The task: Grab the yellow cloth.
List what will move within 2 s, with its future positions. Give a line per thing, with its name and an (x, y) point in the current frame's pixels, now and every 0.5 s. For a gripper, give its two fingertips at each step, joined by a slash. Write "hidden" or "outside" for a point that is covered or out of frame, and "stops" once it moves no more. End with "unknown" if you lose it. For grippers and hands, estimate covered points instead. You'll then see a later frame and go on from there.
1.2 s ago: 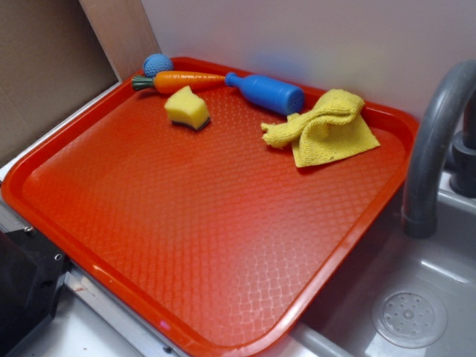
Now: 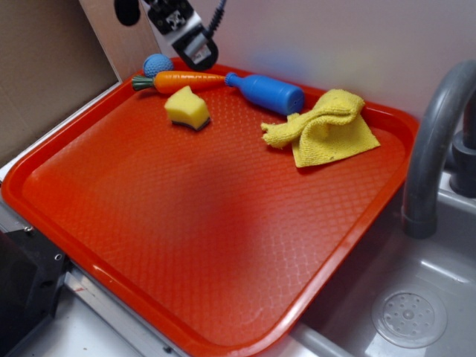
black robot gripper: (204, 62)/(161, 15) (257, 94)/(218, 47) (327, 141)/(296, 95) (349, 152)/(323, 112) (355, 145)/(329, 111)

